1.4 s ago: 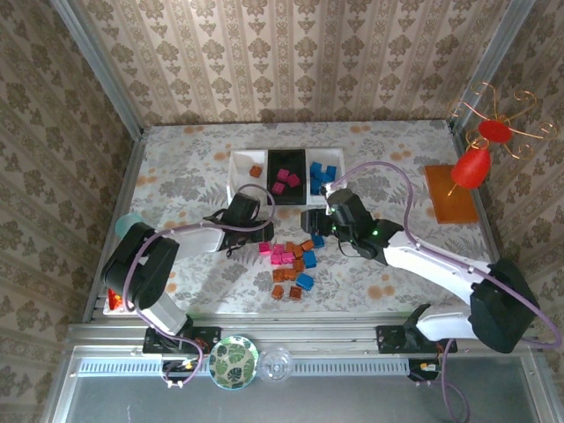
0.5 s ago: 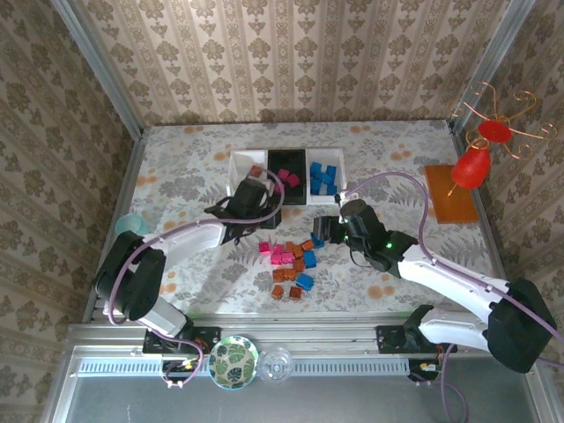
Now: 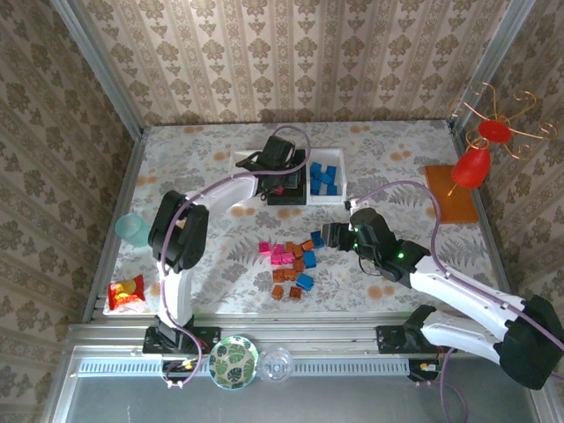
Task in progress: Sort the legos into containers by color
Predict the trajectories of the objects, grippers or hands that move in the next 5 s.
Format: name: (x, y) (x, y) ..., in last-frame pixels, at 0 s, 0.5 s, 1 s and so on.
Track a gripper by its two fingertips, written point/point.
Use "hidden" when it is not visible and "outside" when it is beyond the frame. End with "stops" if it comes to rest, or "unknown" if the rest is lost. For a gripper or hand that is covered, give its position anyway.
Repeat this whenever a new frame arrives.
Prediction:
pink lego brick: (264, 249) hidden hidden hidden hidden hidden hidden hidden hidden (285, 181) (285, 181)
robot's left gripper: (288, 175)/(294, 175) (273, 178)/(296, 180) (253, 230)/(275, 232) (256, 244)/(273, 245) (247, 248)/(264, 249) (250, 244)/(262, 247) (263, 224)/(272, 226) (279, 177)/(288, 178) (275, 176)/(298, 179) (252, 215)/(281, 222) (239, 234)/(268, 238)
robot's right gripper: (326, 227)/(344, 226) (328, 227)/(347, 227) (323, 231)/(342, 230) (322, 230)/(340, 229) (322, 228)/(341, 227) (322, 228)/(341, 227) (323, 229)/(341, 228) (327, 230)/(346, 230) (327, 232)/(347, 231) (311, 257)/(330, 252) (301, 261)/(319, 256)

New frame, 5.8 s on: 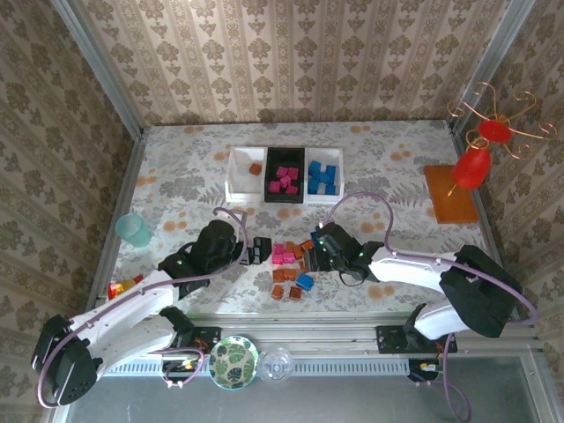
orange lego brick: (278, 292) (278, 292) (278, 292) (278, 292) (278, 292) (278, 292) hidden hidden hidden hidden (242, 166)
robot's left gripper: (239, 237)/(267, 241) (239, 238)/(268, 242) (239, 239)/(268, 242) (239, 241)/(267, 244) (244, 251)/(270, 255) (261, 279)/(283, 291) (269, 285)/(281, 293) (266, 273)/(272, 276) (243, 189)/(250, 189) (238, 166)/(251, 165) (239, 182)/(264, 181)
robot's right gripper: (309, 258)/(327, 255) (314, 256)/(332, 253) (318, 257)/(327, 256) (311, 182)/(320, 182) (307, 168)/(326, 170) (311, 186)/(331, 187) (316, 191)/(336, 192) (320, 199)/(340, 200) (326, 212)/(347, 213) (327, 217)/(348, 218) (327, 221)/(347, 222)

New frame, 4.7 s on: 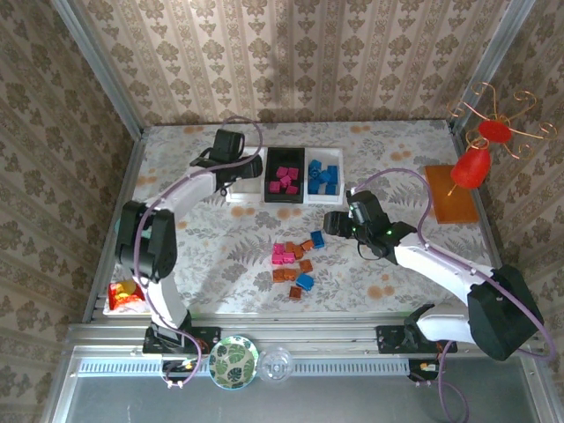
orange lego brick: (295, 293) (295, 293) hidden hidden hidden hidden (248, 186) hidden hidden (254, 175) (254, 175)
robot's left gripper: (234, 167)/(256, 165) (260, 215)/(284, 220) (275, 271)/(296, 284) (287, 286)/(303, 299) (291, 287)/(300, 295) (268, 245)/(278, 249) (243, 179)/(253, 178) (238, 167)/(260, 165) (242, 216)/(270, 220) (233, 238)/(261, 240) (234, 238)/(261, 240)
robot's right gripper: (328, 220)/(349, 221) (327, 224)/(347, 225) (327, 224)/(347, 225) (327, 222)/(348, 223) (329, 220)/(349, 221) (328, 223)/(348, 223) (328, 224)/(348, 225) (328, 223)/(349, 224) (301, 259)/(320, 251) (295, 290)/(312, 278) (302, 292)/(309, 285)

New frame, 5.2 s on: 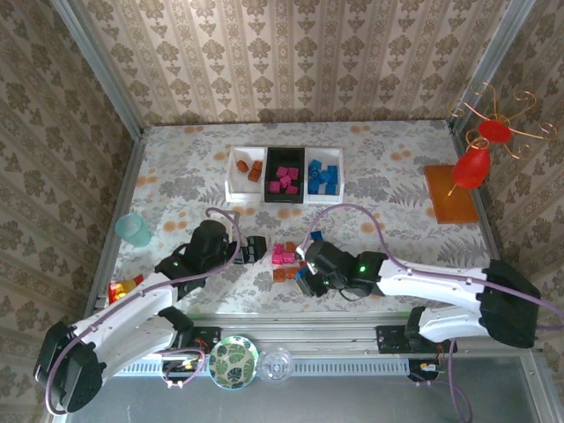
blue lego brick: (304, 276) hidden (323, 189) stops
orange lego brick: (279, 276) (279, 276) (279, 276) hidden hidden hidden hidden hidden hidden hidden (248, 184)
robot's left gripper: (236, 239)/(263, 240) (239, 238)/(266, 239) (243, 243)/(269, 245) (260, 260)/(280, 266) (270, 265)/(291, 275) (270, 269)/(287, 278) (267, 271)/(276, 275) (242, 218)/(252, 219) (238, 168)/(247, 168) (247, 165)/(273, 167) (243, 209)/(271, 214)
robot's right gripper: (302, 281)/(309, 275) (312, 189)/(321, 189) (309, 177)/(328, 178) (309, 193)/(330, 192) (318, 209)/(339, 209) (320, 209)/(341, 209) (321, 210)/(342, 210) (322, 211)/(343, 211) (327, 215)/(348, 215) (321, 226)/(341, 225) (295, 270)/(314, 262)

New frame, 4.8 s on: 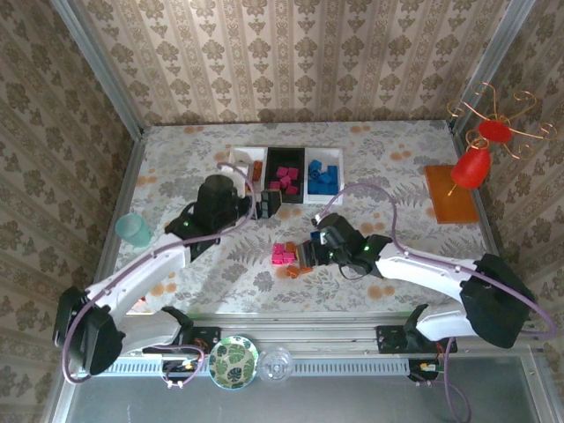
orange lego brick: (293, 271) hidden hidden hidden hidden hidden (241, 177) stops
robot's left gripper: (248, 188)/(277, 192) (235, 221)/(263, 226) (229, 230)/(256, 234) (228, 230)/(255, 235) (222, 232)/(251, 235) (221, 233)/(249, 237) (221, 234)/(249, 238) (224, 236)/(252, 240) (225, 238)/(253, 242) (225, 239)/(253, 242) (221, 240)/(249, 243)
robot's right gripper: (302, 252)/(322, 247) (287, 273)/(302, 264) (281, 275)/(292, 265) (283, 272)/(289, 268) (272, 240)/(278, 236) (244, 176)/(250, 174) (246, 176)/(261, 174) (282, 239)/(300, 232) (301, 269)/(319, 262) (306, 268)/(314, 264) (277, 237)/(285, 233)

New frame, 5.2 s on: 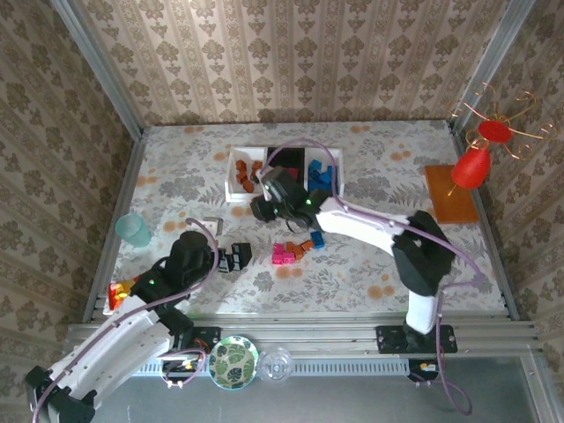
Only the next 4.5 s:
robot's left gripper: (218, 242)/(247, 244) (217, 243)/(246, 245) (222, 244)/(251, 247) (259, 246)/(280, 255) (266, 254)/(285, 266) (270, 254)/(285, 263) (273, 258)/(282, 264) (263, 233)/(273, 237) (280, 173)/(290, 175) (277, 166)/(298, 171)
robot's right gripper: (257, 206)/(265, 202) (240, 168)/(252, 166) (260, 185)/(276, 183) (307, 228)/(324, 226) (316, 224)/(333, 223) (317, 223)/(335, 221) (317, 222)/(335, 221) (320, 223)/(337, 222) (323, 226)/(341, 225) (323, 226)/(342, 224)

